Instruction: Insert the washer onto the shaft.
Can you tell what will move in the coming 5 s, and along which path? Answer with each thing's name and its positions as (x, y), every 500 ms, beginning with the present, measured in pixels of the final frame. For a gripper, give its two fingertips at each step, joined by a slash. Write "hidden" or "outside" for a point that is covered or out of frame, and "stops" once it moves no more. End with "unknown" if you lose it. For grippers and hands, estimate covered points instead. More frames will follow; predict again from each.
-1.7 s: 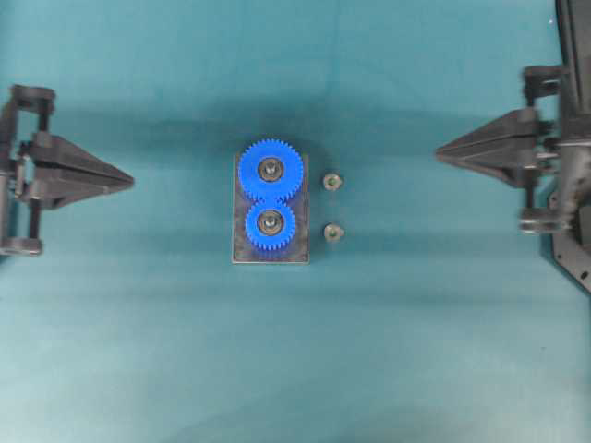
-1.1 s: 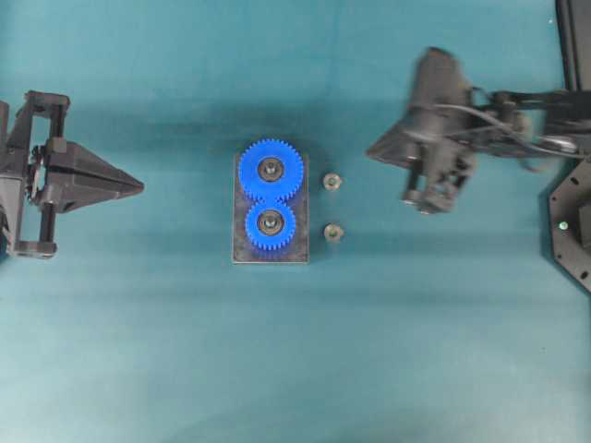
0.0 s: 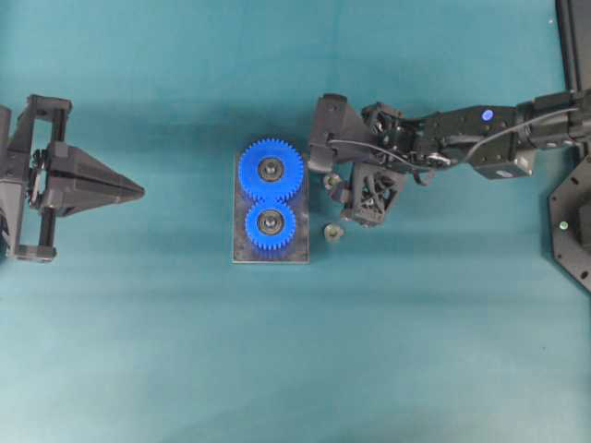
small metal washer: (332, 182) (332, 182) (332, 182) (311, 185) (295, 188) hidden (269, 170) stops
robot's right gripper: (330, 202)/(338, 162) (328, 199)/(334, 168) (327, 198)/(330, 180) (308, 199)/(311, 178) (291, 197)/(293, 176) (273, 186)/(276, 165) (267, 177)/(271, 157) (266, 176)/(270, 156) (268, 179)/(271, 158) (265, 184)/(272, 150) (259, 178)/(269, 127)

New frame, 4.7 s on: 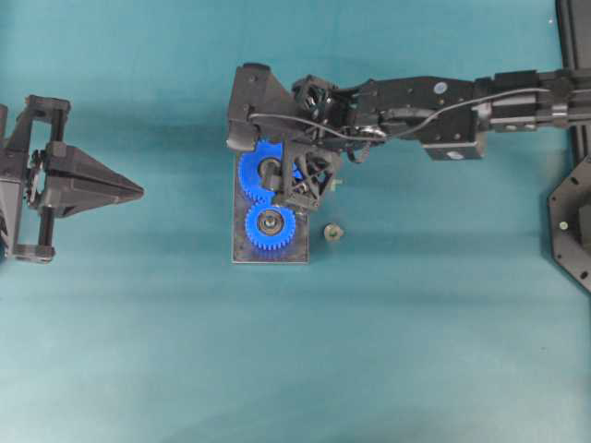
robot's right gripper: (261, 189)/(271, 140) (287, 185)/(296, 134) (349, 252)/(349, 204) (336, 260)/(336, 215) (338, 248)/(338, 230) (327, 240)/(328, 221) (286, 230)/(286, 209) (275, 229)/(275, 208) (273, 234)/(273, 213) (272, 233)/(272, 212) (272, 242)/(273, 201)

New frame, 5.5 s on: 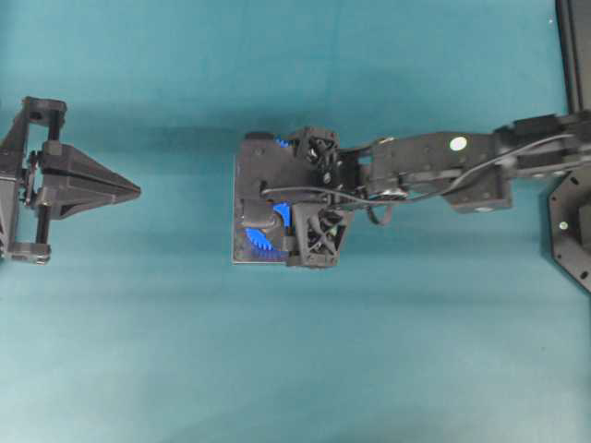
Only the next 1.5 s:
robot's left gripper: (124, 186)/(124, 189) (123, 184)/(123, 188) (130, 194)/(129, 197) (136, 195)/(136, 198)
robot's right gripper: (269, 243)/(270, 191) (278, 236)/(279, 180) (296, 231)/(297, 174) (319, 229)/(319, 171)

